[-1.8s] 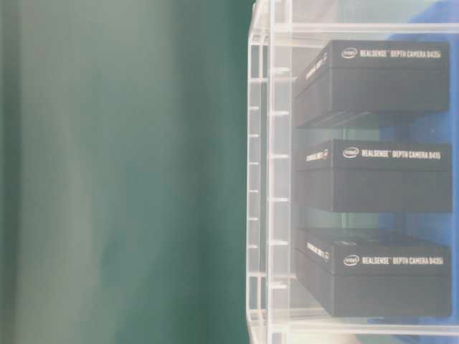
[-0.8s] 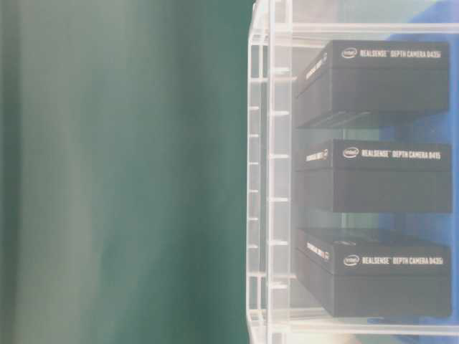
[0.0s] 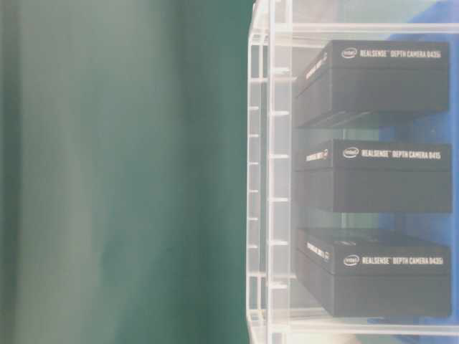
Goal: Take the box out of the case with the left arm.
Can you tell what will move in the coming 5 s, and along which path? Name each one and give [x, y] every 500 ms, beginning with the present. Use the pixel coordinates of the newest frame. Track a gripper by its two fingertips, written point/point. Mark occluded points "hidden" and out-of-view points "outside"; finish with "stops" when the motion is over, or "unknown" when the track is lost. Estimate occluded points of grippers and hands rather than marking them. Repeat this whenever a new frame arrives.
robot's left gripper: outside outside outside outside outside outside outside outside outside outside [143, 303]/[131, 215]

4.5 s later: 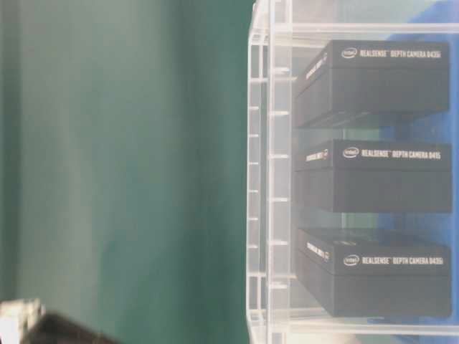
robot's left gripper: outside [142, 306]/[130, 217] [175, 211]/[162, 123] [180, 200]/[168, 113] [181, 201]/[169, 113] [181, 201]/[169, 113] [186, 202]/[175, 114] [223, 209]/[218, 122] [283, 215]/[280, 129] [302, 217]/[298, 133] [322, 221]/[318, 137]

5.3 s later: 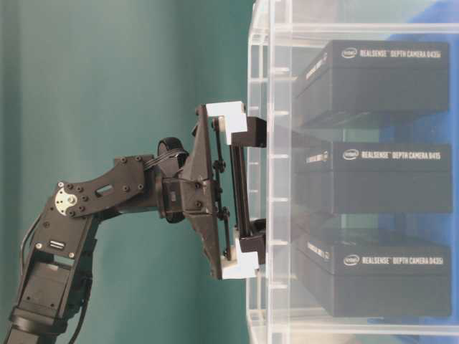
black RealSense D415 box: [374, 178] [374, 178] [374, 182] [334, 177] [229, 165] [120, 178] [110, 181] [110, 181] [110, 181] [110, 181] [82, 172]
robot's left gripper: [330, 222]/[326, 139] [333, 223]/[329, 141] [333, 208]/[329, 147] [300, 205]/[297, 142] [194, 193]/[187, 129] [97, 207]/[85, 143] [97, 208]/[85, 143] [96, 207]/[85, 142] [95, 208]/[84, 143] [95, 208]/[84, 143] [71, 206]/[56, 125]

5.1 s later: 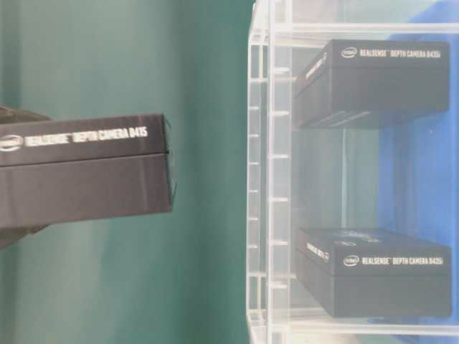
black RealSense D415 box: [79, 171] [68, 188] [126, 206] [219, 229] [407, 257] [428, 238] [433, 226] [438, 214] [440, 209] stops
robot's left gripper: [66, 208]/[50, 124] outside outside [172, 277]/[160, 130] [416, 309]/[406, 174] outside outside outside outside [389, 283]/[369, 101] [191, 255]/[157, 77]

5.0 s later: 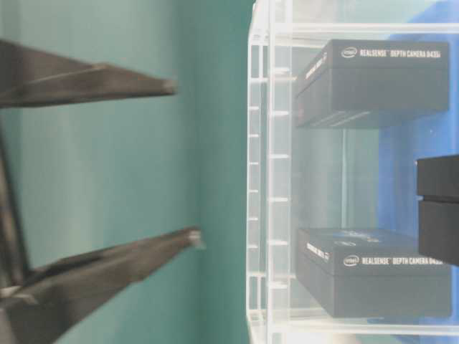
robot's left gripper: [194, 255]/[159, 76] [190, 301]/[160, 117] outside outside outside outside outside outside outside [209, 325]/[198, 244] [209, 290]/[197, 208]

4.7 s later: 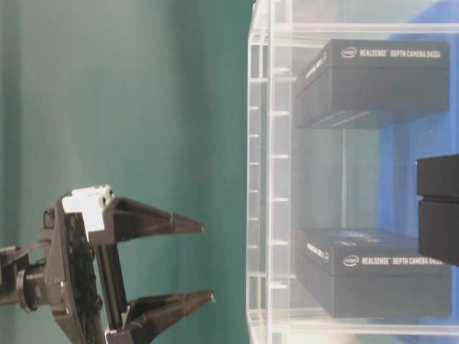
robot's left gripper: [210, 300]/[199, 219] [212, 294]/[202, 212] [212, 296]/[202, 212] [212, 302]/[204, 219] [213, 298]/[203, 214] [250, 309]/[243, 223] [277, 310]/[271, 225] [303, 317]/[296, 231] [328, 305]/[321, 220] [336, 305]/[329, 220] [335, 293]/[329, 229]

